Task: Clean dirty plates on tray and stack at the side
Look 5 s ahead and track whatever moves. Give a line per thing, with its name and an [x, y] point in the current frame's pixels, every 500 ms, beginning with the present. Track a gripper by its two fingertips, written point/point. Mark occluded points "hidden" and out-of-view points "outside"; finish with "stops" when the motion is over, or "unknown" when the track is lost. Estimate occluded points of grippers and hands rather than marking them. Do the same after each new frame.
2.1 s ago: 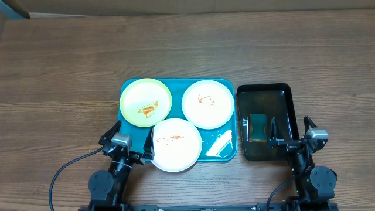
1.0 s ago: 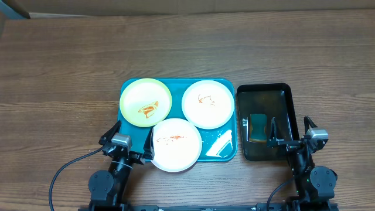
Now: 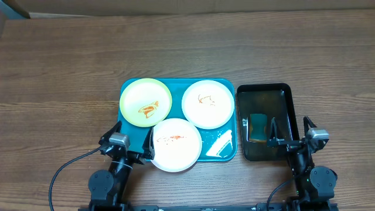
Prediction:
white plate with red smear: [175, 145] [175, 145] [175, 145] [175, 145] [175, 145] [178, 147] [180, 148] [182, 150] [184, 147] stops
robot's left gripper: [122, 122]/[151, 128] [119, 128]/[149, 131] [126, 147]/[155, 144] [135, 154]/[161, 148] [138, 153]/[156, 149] [151, 150]/[158, 150] [151, 150]/[157, 150] [157, 149]/[157, 149] [159, 146]/[159, 146] stops
robot's right gripper: [274, 120]/[304, 119] [275, 122]/[305, 124] [264, 116]/[293, 120] [258, 117]/[285, 122] [258, 116]/[284, 121] [258, 116]/[284, 121] [257, 119]/[284, 124] [264, 120]/[278, 123] [254, 128]/[268, 129] stops

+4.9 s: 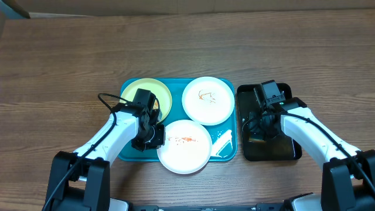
white plate with red smear: [185, 147] [185, 147] [185, 147] [185, 147] [185, 147] [185, 147] [185, 146] [185, 147] [185, 146] [185, 147] [175, 141]
green and yellow sponge: [257, 128] [256, 129] [228, 133] [199, 136] [171, 140] [171, 141] [187, 136] [201, 140] [201, 136] [199, 127] [235, 115]
robot's left gripper: [159, 146]/[159, 146] [159, 146]/[159, 146] [159, 146]/[159, 146] [159, 146]/[159, 146] [159, 146]/[159, 146] [159, 146]/[159, 146] [160, 147]/[160, 147] [160, 148]/[160, 148] [160, 148]/[160, 148] [160, 148]/[160, 148] [151, 139]/[151, 139]
robot's right gripper: [255, 129]/[266, 130] [257, 133]/[262, 133] [255, 117]/[255, 117] [196, 128]/[196, 128] [172, 142]/[172, 142] [171, 142]/[172, 142] [191, 138]/[191, 138] [204, 147]/[204, 147] [201, 135]/[201, 135] [203, 138]/[203, 138] [259, 103]/[259, 103]

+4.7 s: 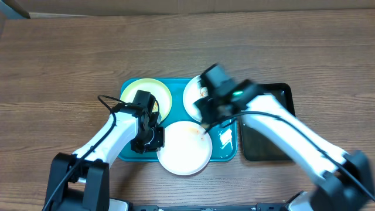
white plate with red smear: [184, 148] [167, 135] [170, 118] [171, 108] [168, 107] [167, 108] [149, 112] [102, 104] [82, 105] [80, 113] [80, 113]
green and yellow sponge: [206, 114] [261, 116] [265, 123] [261, 127] [256, 127] [256, 124] [261, 114] [261, 112] [261, 113] stops
robot's left gripper: [158, 149]/[158, 149] [142, 134]/[142, 134] [138, 108]/[138, 108] [150, 106]/[150, 106] [144, 101]/[144, 101] [147, 104]/[147, 104] [130, 113]/[130, 113] [73, 111]/[73, 111] [57, 126]/[59, 123] [74, 114]/[84, 103] [120, 88]/[144, 87]
robot's right gripper: [213, 114]/[213, 114] [271, 114]/[271, 114] [268, 128]/[268, 128] [264, 132]/[264, 132] [257, 119]/[257, 119] [257, 129]/[257, 129] [263, 112]/[264, 112] [263, 115]/[263, 115] [264, 118]/[264, 118] [264, 119]/[264, 119] [266, 111]/[266, 111]

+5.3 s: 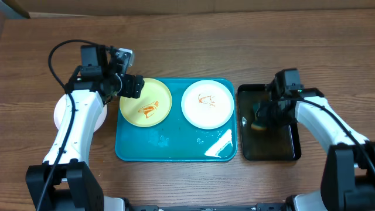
yellow-green plate: [145, 103] [145, 103] [145, 103] [148, 106] [152, 110] [156, 115] [159, 120] [161, 125] stops
green and yellow sponge: [260, 117] [259, 120] [258, 121] [258, 121] [258, 121] [258, 121] [258, 122] [257, 124] [230, 115] [177, 120] [165, 129]
robot's left gripper: [121, 78]/[143, 84] [123, 79]/[144, 85] [126, 87]/[146, 92] [126, 82]/[145, 87] [126, 83]/[145, 88] [132, 101]/[143, 104] [139, 125]/[139, 125] [138, 132]/[138, 132] stops
robot's right gripper: [261, 119]/[262, 120] [260, 125]/[261, 125] [260, 126]/[261, 126] [260, 126]/[261, 126] [260, 126]/[261, 126] [260, 126]/[261, 126] [261, 130]/[261, 130] [259, 132]/[259, 132] [240, 104]/[240, 104] [175, 128]/[176, 128] [166, 139]/[166, 139]

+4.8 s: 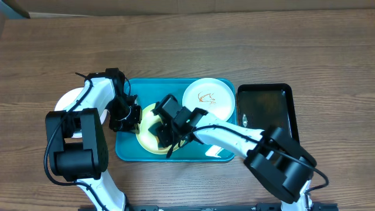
white plate with thin squiggles: [209, 102] [210, 101] [209, 102] [209, 102] [209, 103] [209, 103] [209, 103] [209, 103] [209, 103] [209, 97] [210, 93]
green and yellow sponge: [159, 132] [175, 121] [169, 118] [172, 117] [176, 132] [175, 106] [176, 115] [173, 122] [170, 128] [179, 120] [193, 105]
robot's right gripper: [164, 138]/[164, 138] [180, 124]/[180, 124] [173, 119]/[173, 119] [180, 118]/[180, 118] [181, 139]/[182, 139] [179, 110]/[179, 110] [181, 120]/[181, 120] [188, 135]/[188, 135] [179, 137]/[179, 136] [184, 117]/[185, 117] [193, 120]/[193, 120]

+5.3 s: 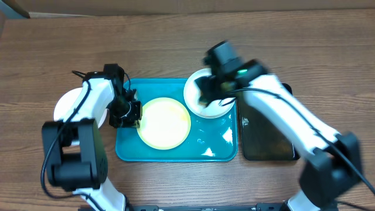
yellow-green plate: [163, 123] [152, 105] [152, 94] [156, 92] [131, 97] [107, 101] [74, 107] [80, 113] stops
green and yellow sponge: [204, 93] [255, 106] [257, 119] [257, 120] [257, 119] [257, 118] [258, 120] [256, 115] [252, 111] [251, 115] [251, 115]
robot's left gripper: [138, 127]/[138, 127] [123, 106]/[123, 106] [131, 89]/[131, 89] [142, 85]/[142, 85] [129, 94]/[130, 94] [80, 109]/[80, 109] [51, 121]/[51, 121] [59, 108]/[81, 89] [147, 82]/[172, 84] [177, 88]/[198, 93] [185, 97]/[197, 100]
robot's right gripper: [210, 94]/[210, 94] [261, 112]/[262, 112] [261, 124]/[261, 124] [261, 124]/[261, 124] [261, 124]/[261, 124] [260, 121]/[260, 121] [261, 123]/[261, 123] [262, 123]/[262, 123] [254, 119]/[255, 119] stops

